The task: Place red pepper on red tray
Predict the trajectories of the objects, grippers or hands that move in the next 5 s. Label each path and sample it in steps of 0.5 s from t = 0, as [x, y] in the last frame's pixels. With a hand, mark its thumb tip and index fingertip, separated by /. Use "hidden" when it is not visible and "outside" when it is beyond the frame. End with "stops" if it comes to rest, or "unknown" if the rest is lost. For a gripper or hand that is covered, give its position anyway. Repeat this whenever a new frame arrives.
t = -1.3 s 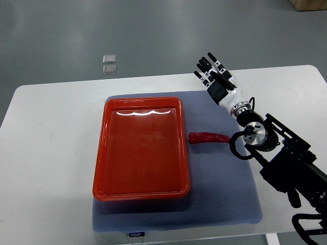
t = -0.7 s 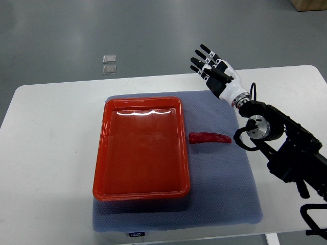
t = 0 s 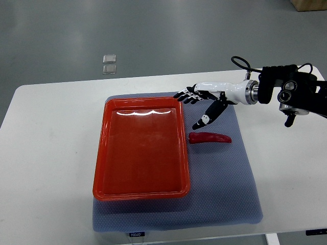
red pepper: [209, 138] [209, 138] [209, 138] [209, 138] [209, 140] [215, 128] [189, 132] [163, 135] [143, 138] stops
black and white robot hand: [194, 128]/[174, 96] [198, 138]/[181, 107] [202, 146]/[185, 117] [205, 149]/[190, 126] [207, 148]/[195, 135] [213, 135]/[201, 124] [187, 138]/[175, 127] [161, 142]/[150, 131] [142, 142]/[132, 132] [165, 111]/[159, 96] [187, 80]/[186, 60]

